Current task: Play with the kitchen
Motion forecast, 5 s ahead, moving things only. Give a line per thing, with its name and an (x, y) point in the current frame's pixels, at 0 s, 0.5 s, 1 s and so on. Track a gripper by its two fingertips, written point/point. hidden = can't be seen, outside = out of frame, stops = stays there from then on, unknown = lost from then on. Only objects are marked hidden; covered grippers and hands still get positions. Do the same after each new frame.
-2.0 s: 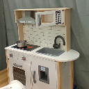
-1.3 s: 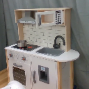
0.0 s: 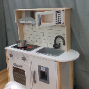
gripper: outside outside outside outside outside/(0, 25) (3, 13)/(6, 24) (9, 13)/(13, 24) (16, 14)/(19, 26) (22, 14)/(25, 26) (28, 12)/(30, 24) (31, 17)/(31, 17)

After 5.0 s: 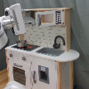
gripper: (31, 17)/(31, 17) (34, 17)/(34, 17) (38, 18)/(38, 18) (43, 17)/(43, 17) (47, 20)/(47, 20) (45, 20)/(45, 20) (44, 19)/(44, 19) (42, 18)/(42, 18) (39, 17)/(39, 17) (38, 17)/(38, 17) (40, 17)/(40, 17)

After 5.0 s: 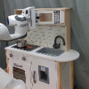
gripper: (40, 17)/(40, 17) (40, 17)/(40, 17) (40, 17)/(40, 17) (42, 16)/(42, 16) (40, 13)/(40, 13) (38, 10)/(39, 14) (36, 7)/(38, 16) (31, 7)/(34, 15) (27, 8)/(29, 17) (21, 11)/(25, 19) (15, 13)/(19, 20)

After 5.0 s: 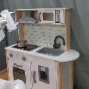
gripper: (15, 13)/(19, 20) (9, 15)/(14, 22) (5, 21)/(10, 26) (3, 30)/(7, 34) (1, 40)/(5, 44) (1, 50)/(6, 52) (4, 53)/(8, 55) (7, 53)/(12, 55) (8, 54)/(13, 55) stops

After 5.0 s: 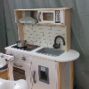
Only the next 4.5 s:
gripper: (8, 54)/(13, 55) (11, 55)/(11, 55) (11, 55)/(11, 55) (11, 55)/(11, 55) (11, 55)/(11, 55) (11, 55)/(11, 55) (11, 55)/(11, 55) (11, 55)/(11, 55) (11, 55)/(11, 55) (8, 51)/(11, 58)

